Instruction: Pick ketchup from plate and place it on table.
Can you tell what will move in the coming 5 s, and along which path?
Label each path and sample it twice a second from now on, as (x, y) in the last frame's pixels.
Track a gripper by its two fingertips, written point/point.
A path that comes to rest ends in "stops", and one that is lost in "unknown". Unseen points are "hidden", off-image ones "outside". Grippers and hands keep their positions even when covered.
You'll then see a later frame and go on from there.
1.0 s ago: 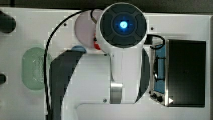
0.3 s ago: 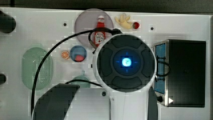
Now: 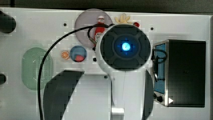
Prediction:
red ketchup bottle: (100, 34) (100, 34) hidden hidden hidden (100, 34) (99, 32) (100, 31) (101, 30) (110, 37) (120, 59)
gripper: (121, 69)/(103, 54) (117, 59)/(100, 49) (112, 53)/(96, 46) (108, 43)/(93, 40) (108, 40)/(94, 38) (106, 40)/(93, 38) (105, 41)/(94, 40) (104, 40)/(94, 39) (107, 39)/(96, 38) (117, 38)/(102, 35) (122, 69)/(111, 65)

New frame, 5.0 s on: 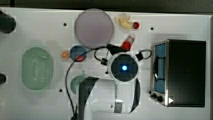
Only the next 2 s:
red ketchup bottle: (120, 58) (118, 69) (114, 67) stops
gripper: (122, 67)/(110, 63) (118, 77)/(109, 73) (118, 75)/(105, 70) (119, 72)/(105, 65) (120, 62)/(104, 48)

